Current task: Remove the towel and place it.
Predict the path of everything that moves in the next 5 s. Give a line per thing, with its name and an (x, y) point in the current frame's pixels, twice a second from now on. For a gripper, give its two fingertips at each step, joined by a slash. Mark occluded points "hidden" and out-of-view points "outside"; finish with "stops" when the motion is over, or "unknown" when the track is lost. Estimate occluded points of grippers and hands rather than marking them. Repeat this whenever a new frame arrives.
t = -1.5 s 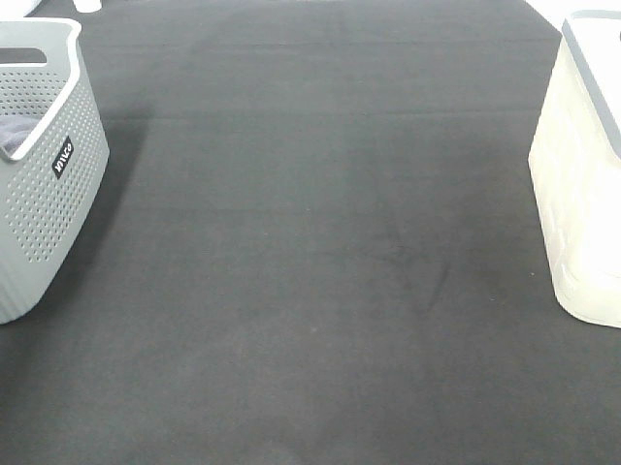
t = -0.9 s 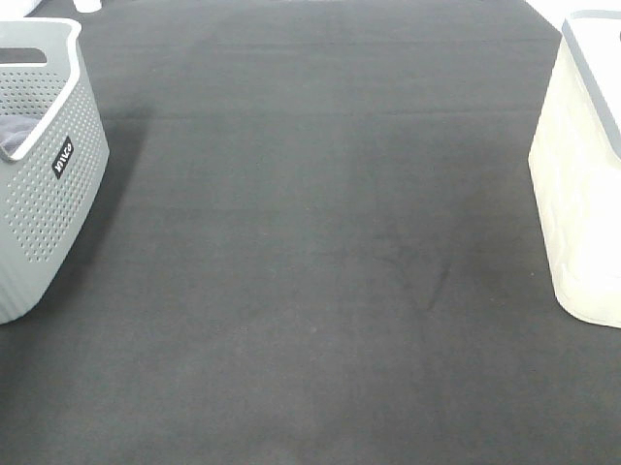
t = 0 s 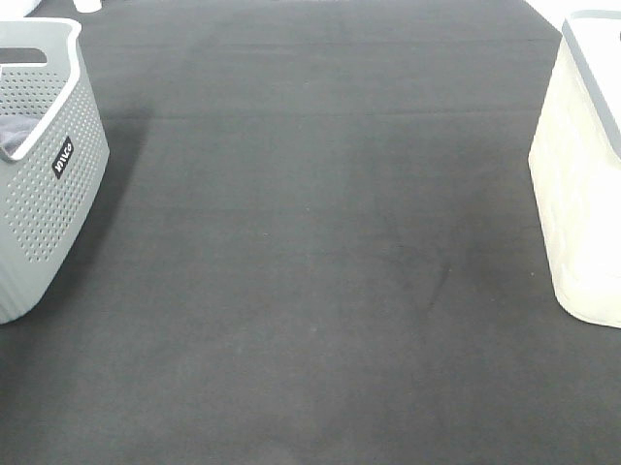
grey towel: (15, 130) (15, 130) (15, 130) (15, 131) (16, 122) (17, 100) (25, 73) (109, 54) (231, 71) (264, 86) (258, 89)
right gripper: outside outside outside outside outside outside outside (616, 229)/(619, 205) (554, 175)/(592, 135) (447, 127)/(498, 77) (347, 94)/(389, 48)

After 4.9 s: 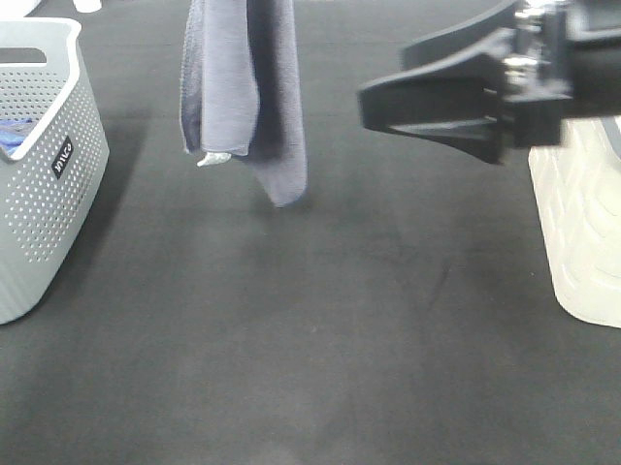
grey towel: (246, 90) (288, 90) (313, 96) (318, 97) (317, 103) (318, 107) (320, 120) (321, 135) (354, 106) (333, 93) (331, 75)
right gripper: (361, 108)/(404, 58) (317, 63)/(358, 23) (298, 59)/(337, 21) (285, 98)/(325, 54) (284, 112)/(323, 72) (292, 134)/(315, 111) (326, 162)/(328, 153) (401, 163)/(397, 155) (479, 87)/(473, 79) (475, 9)/(470, 3) outside

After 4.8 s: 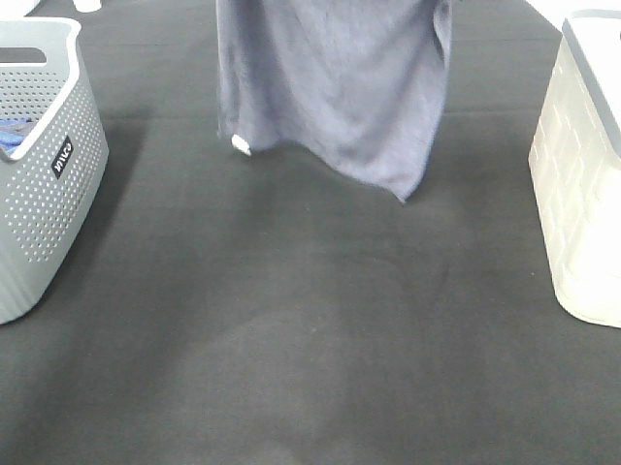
grey towel: (335, 82) (326, 63) (325, 86) (330, 126) (331, 148) (327, 169) (323, 197) (320, 229) (318, 249) (318, 256) (317, 261)
left gripper: outside outside (204, 71)/(202, 67) (204, 108)/(201, 104) (194, 158)/(190, 154) (173, 202)/(169, 198) (158, 247)/(153, 243) (145, 297)/(141, 292) (143, 321)/(138, 316) (134, 321)/(129, 316) (131, 323)/(123, 316)
right gripper: outside outside (442, 133)/(446, 130) (447, 149)/(451, 145) (456, 179)/(460, 175) (461, 213)/(466, 209) (465, 249)/(470, 245) (470, 297)/(475, 292) (477, 340)/(482, 335) (483, 344)/(493, 336) (485, 350)/(505, 339)

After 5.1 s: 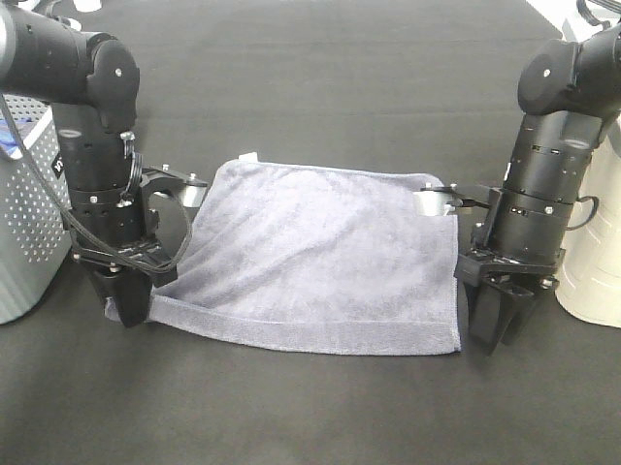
left gripper: (133, 325)/(123, 316) (145, 329)/(118, 311) (169, 341)/(137, 320) (192, 372)/(161, 350) (204, 384)/(172, 362) (205, 359)/(168, 335) (203, 317)/(158, 288) outside outside outside outside
right gripper: (483, 352)/(508, 341) (484, 331)/(513, 318) (489, 293)/(521, 280) (501, 251)/(537, 241) (501, 231)/(539, 224) (498, 206)/(537, 201) (498, 171)/(538, 167) (471, 185)/(512, 177) (435, 216)/(476, 204) (397, 272)/(436, 260) (397, 314)/(435, 303)

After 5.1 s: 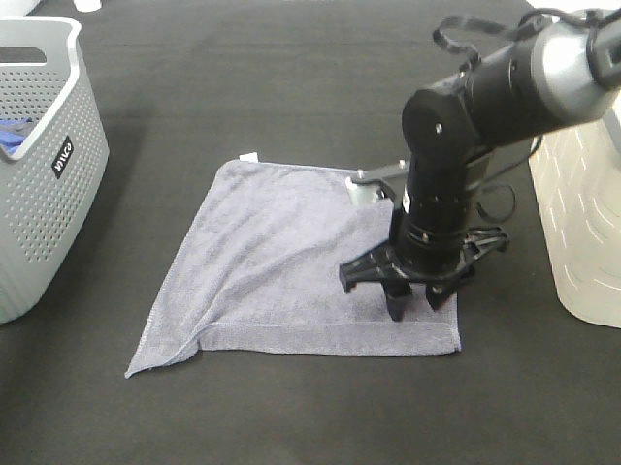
grey towel: (310, 264) (312, 269) (312, 269) (312, 269) (313, 270) (314, 274) (315, 275) (316, 277) stops
right gripper: (397, 320)/(436, 309) (430, 358)/(472, 342) (440, 337)/(483, 325) (386, 334)/(426, 318) (393, 365)/(433, 348) (434, 405)/(476, 388) (400, 359)/(441, 343) (403, 385)/(443, 367) (408, 410)/(447, 392) (439, 433)/(476, 414) (480, 445)/(519, 421)

